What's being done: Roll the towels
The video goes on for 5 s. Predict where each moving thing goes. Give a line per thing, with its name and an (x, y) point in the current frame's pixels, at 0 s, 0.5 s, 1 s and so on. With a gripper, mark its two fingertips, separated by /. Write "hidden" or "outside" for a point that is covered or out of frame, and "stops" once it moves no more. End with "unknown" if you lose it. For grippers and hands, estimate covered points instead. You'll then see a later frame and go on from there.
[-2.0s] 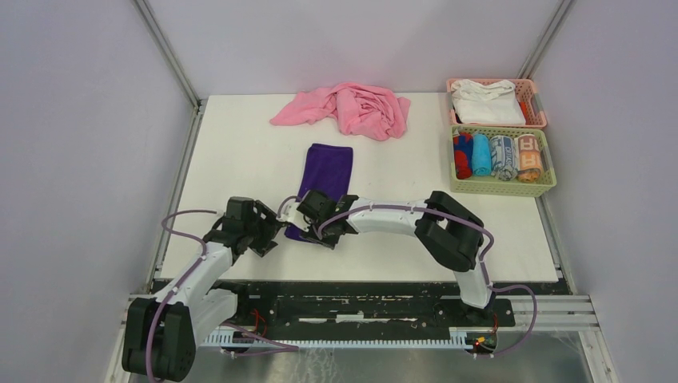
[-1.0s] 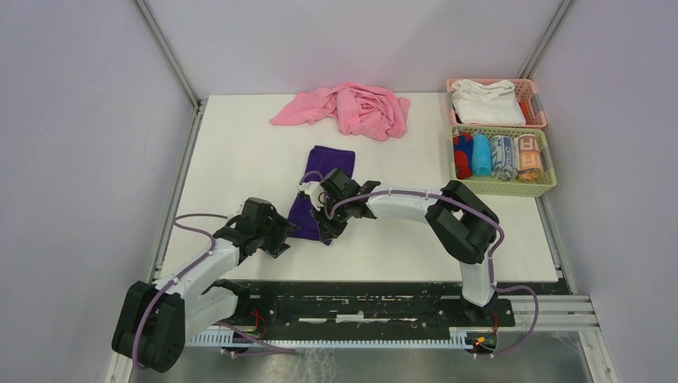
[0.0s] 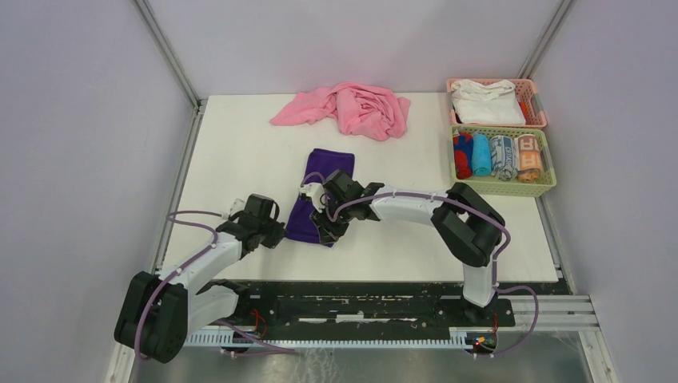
robot's left gripper: (285, 231)/(285, 231) (285, 229)/(285, 229) (285, 229)/(285, 229) (283, 230)/(283, 230) (281, 227)/(282, 226) (273, 230)/(282, 214) (275, 238)/(284, 224) (286, 247)/(293, 236) (291, 240)/(298, 229) stops

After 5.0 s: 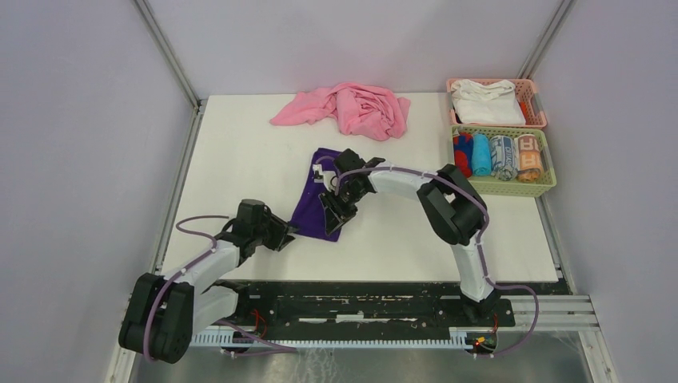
purple towel: (326, 195) (326, 195) (326, 195) (329, 191) (331, 188) (328, 201) (325, 214) (326, 215) (326, 217) stops
robot's left gripper: (292, 236)/(297, 228) (293, 233)/(297, 225) (293, 233)/(297, 224) (294, 230)/(299, 220) (297, 222)/(302, 213) (289, 231)/(295, 221) (278, 243)/(289, 226) (284, 244)/(296, 227) (284, 249)/(295, 232) (287, 250)/(295, 237) (289, 246)/(294, 239)
robot's right gripper: (326, 233)/(331, 231) (317, 234)/(321, 226) (322, 241)/(325, 232) (324, 239)/(328, 229) (325, 232)/(328, 225) (322, 239)/(322, 239) (323, 247)/(323, 247) (327, 246)/(327, 246) (318, 252)/(318, 252) (321, 257)/(321, 257) (322, 257)/(323, 257)

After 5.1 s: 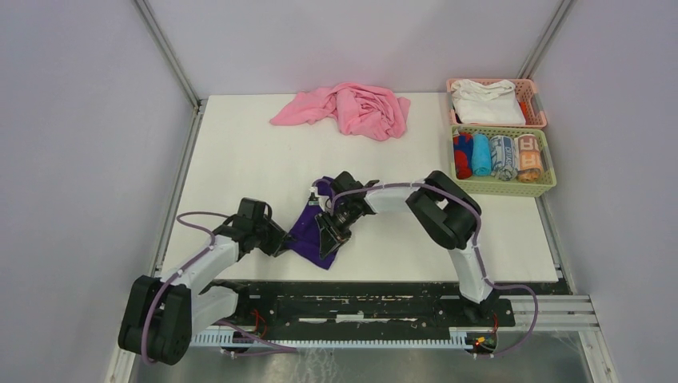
robot's left gripper: (289, 245)/(294, 239) (290, 244)/(294, 238) (290, 244)/(294, 238) (288, 243)/(296, 232) (284, 231)/(295, 215) (286, 239)/(297, 222) (297, 238)/(305, 227) (299, 235)/(306, 226) (299, 235)/(306, 226) (299, 234)/(308, 223) (291, 233)/(303, 218)
robot's right gripper: (322, 257)/(324, 256) (323, 253)/(331, 241) (319, 268)/(326, 252) (322, 259)/(325, 253) (322, 258)/(323, 256) (324, 257)/(325, 257) (327, 256)/(328, 256) (335, 247)/(344, 239) (325, 258)/(332, 243) (326, 257)/(330, 246) (327, 250)/(329, 247)

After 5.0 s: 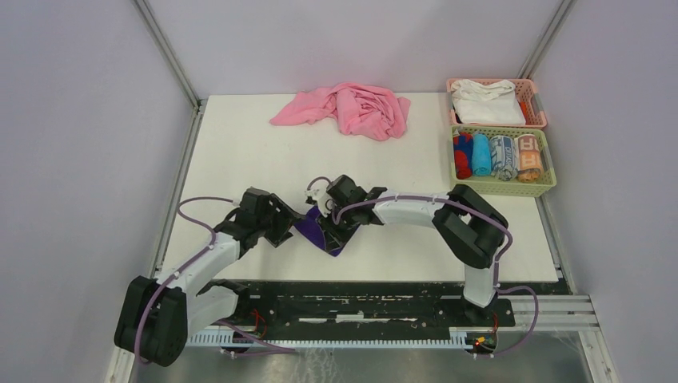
purple towel: (335, 217) (338, 219) (348, 216) (351, 216) (350, 215) (344, 219) (335, 229) (339, 226) (341, 223) (340, 224) hidden
robot's left gripper: (291, 233)/(303, 217) (301, 237)/(313, 223) (315, 228)/(325, 217) (320, 225)/(330, 215) (320, 225)/(330, 215) (310, 232)/(322, 220) (297, 240)/(310, 225) (306, 236)/(319, 223) (314, 229)/(325, 217) (315, 227)/(326, 215) (306, 230)/(320, 216)
robot's right gripper: (327, 250)/(329, 247) (333, 250)/(334, 250) (339, 245)/(345, 244) (339, 247)/(349, 233) (337, 247)/(345, 233) (335, 245)/(335, 245) (331, 249)/(331, 249) (339, 242)/(340, 243) (346, 232)/(355, 226) (340, 247)/(349, 232) (340, 240)/(342, 236)

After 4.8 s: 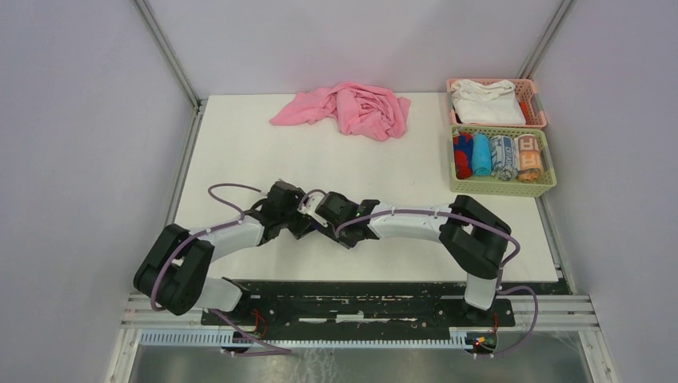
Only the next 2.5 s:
robot's left gripper: (314, 227)/(326, 214) (292, 237)/(307, 223) (293, 241)/(308, 227) (303, 232)/(316, 220) (305, 230)/(317, 218) (303, 226)/(316, 212)
robot's right gripper: (343, 239)/(347, 231) (328, 254)/(330, 250) (328, 249)/(330, 250) (335, 240)/(345, 232) (324, 249)/(331, 228) (329, 246)/(334, 226)

